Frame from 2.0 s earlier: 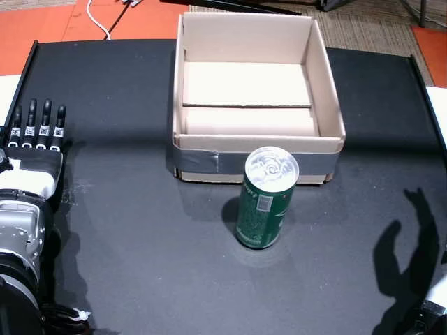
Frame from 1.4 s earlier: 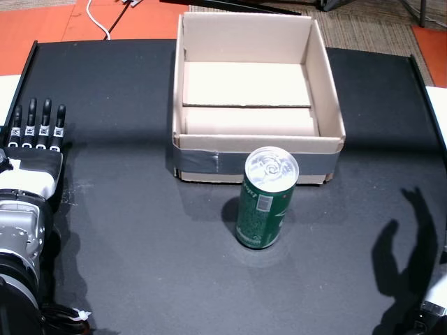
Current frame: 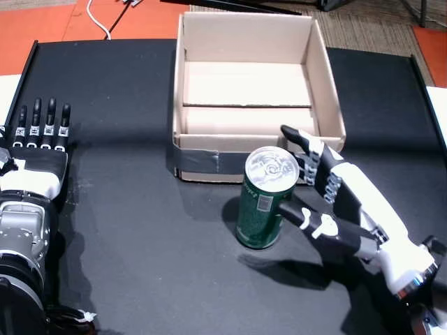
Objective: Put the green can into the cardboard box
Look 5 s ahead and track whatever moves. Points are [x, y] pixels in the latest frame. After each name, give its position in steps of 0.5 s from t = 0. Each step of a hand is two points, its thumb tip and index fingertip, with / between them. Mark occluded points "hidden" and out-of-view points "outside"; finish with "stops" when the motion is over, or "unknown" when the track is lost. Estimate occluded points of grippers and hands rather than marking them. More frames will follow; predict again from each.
green can: [265, 198] [265, 198] [265, 198] [263, 198] [261, 198] [274, 211] [309, 244] [309, 246] [312, 233] [312, 193] [312, 163]
cardboard box: [254, 101] [254, 101] [252, 100] [246, 98] [239, 95] [219, 94] [178, 99] [155, 85] [154, 79] [155, 87] [155, 89]
right robot hand: [280, 207]/[283, 128] [260, 202]/[259, 128] [255, 200]/[249, 133] [239, 199]/[233, 133] [224, 199]/[218, 134] [227, 197]/[221, 151] [235, 198]/[229, 194] [244, 193]/[231, 195] [252, 168]/[251, 185] [265, 116]/[266, 128] [270, 80]/[275, 89]

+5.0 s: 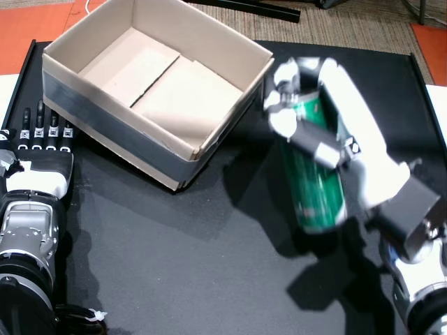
green can: [312, 163] [306, 107] [312, 113] [318, 99] [324, 84] [330, 77] [318, 45] [301, 42] [281, 59] [269, 78] [276, 61]
cardboard box: [155, 89] [180, 92] [180, 99] [222, 98] [263, 97] [275, 98] stops
left robot hand: [2, 133]/[27, 109] [37, 92]/[63, 78] [53, 68]/[50, 46] [100, 77]/[106, 61] [146, 86]/[162, 76] [154, 88]/[171, 73] [124, 100]/[150, 90] [114, 105]/[144, 96] [118, 106]/[148, 93] stops
right robot hand: [270, 80]/[275, 89] [263, 17]/[257, 40] [269, 21]/[267, 46] [278, 13]/[276, 31] [288, 5]/[285, 16] [294, 1]/[291, 8] outside outside [198, 45]/[221, 50] [193, 67]/[219, 68] [202, 80]/[218, 64]

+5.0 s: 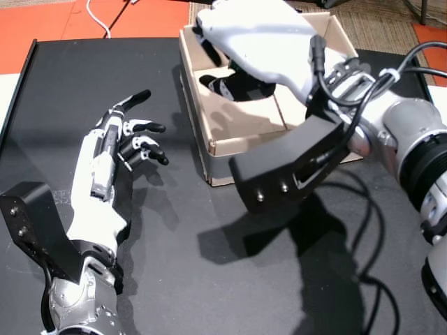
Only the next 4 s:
green can: [276, 61] [293, 98] [296, 88] [297, 84] stops
left robot hand: [118, 109]/[149, 93] [107, 117]/[140, 94] [105, 118]/[137, 98] [87, 118]/[117, 98] [29, 108]/[55, 82] [28, 114]/[56, 89] [25, 118]/[54, 93] [15, 115]/[42, 92] [3, 117]/[31, 92]
right robot hand: [202, 80]/[218, 64] [198, 91]/[198, 36] [199, 66]/[200, 18] [212, 14]/[229, 0] [291, 39]/[316, 5] [345, 75]/[357, 29] [393, 110]/[396, 57] [411, 133]/[420, 89] outside

